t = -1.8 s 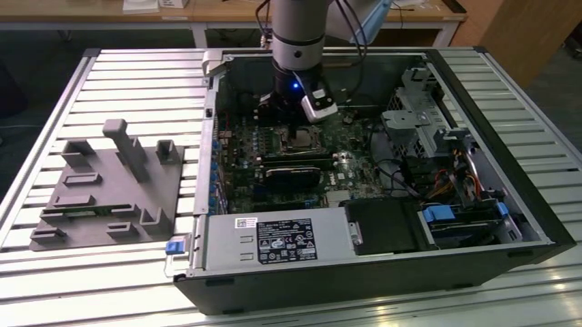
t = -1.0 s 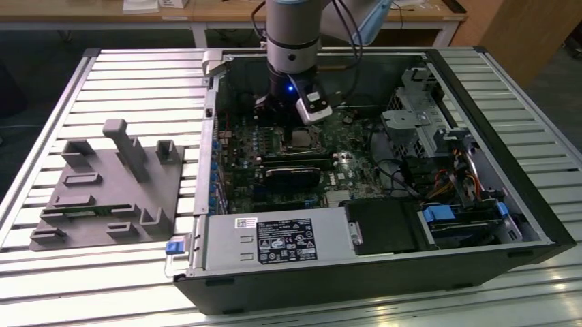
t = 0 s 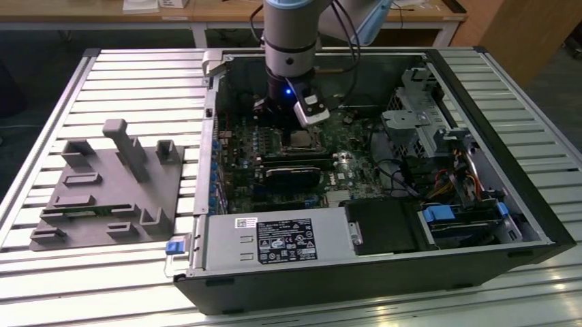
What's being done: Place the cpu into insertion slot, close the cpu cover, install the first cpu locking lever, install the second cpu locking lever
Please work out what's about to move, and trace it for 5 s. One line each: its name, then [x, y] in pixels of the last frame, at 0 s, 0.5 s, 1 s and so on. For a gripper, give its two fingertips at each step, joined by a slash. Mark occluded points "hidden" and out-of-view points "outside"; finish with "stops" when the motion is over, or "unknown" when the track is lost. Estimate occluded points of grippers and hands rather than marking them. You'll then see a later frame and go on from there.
gripper: [288, 144]/[288, 144] [288, 145]/[287, 145] [288, 145]/[288, 145] [289, 145]/[289, 145] [289, 144]/[289, 144] [290, 141]/[289, 141] [290, 139]/[289, 139] [290, 139]/[289, 139] [294, 138]/[294, 138] [301, 138]/[301, 138] [304, 138]/[304, 138]

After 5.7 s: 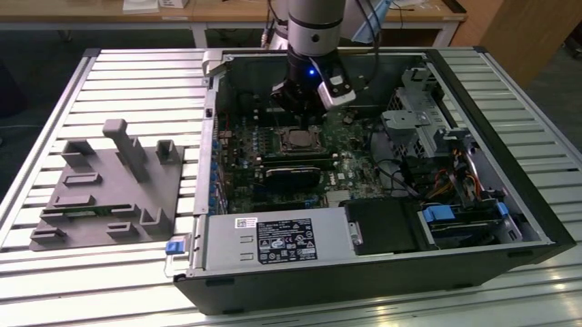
gripper: [304, 133]/[304, 133] [305, 131]/[304, 131] [305, 131]/[304, 131] [305, 131]/[304, 131] [304, 131]/[303, 131] [300, 131]/[300, 131] [296, 132]/[295, 132] [289, 132]/[289, 132] [283, 132]/[282, 132] [276, 133]/[276, 133] [272, 131]/[272, 131]

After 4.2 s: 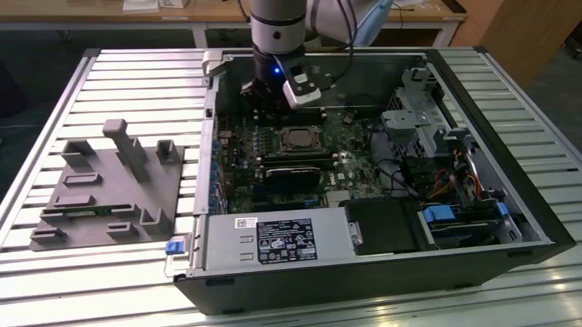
metal cpu locking lever: [270, 119] [270, 119] [270, 119] [272, 118] [276, 116] [276, 116] [276, 116] [278, 115] [288, 118] [296, 120] [296, 120]
gripper: [280, 133]/[280, 133] [274, 133]/[274, 133] [271, 130]/[271, 130] [268, 125]/[268, 125] [267, 120]/[266, 120] [266, 117]/[266, 117] [266, 117]/[266, 117] [272, 116]/[272, 116] [283, 116]/[282, 116] [293, 115]/[292, 115] [298, 115]/[297, 115]

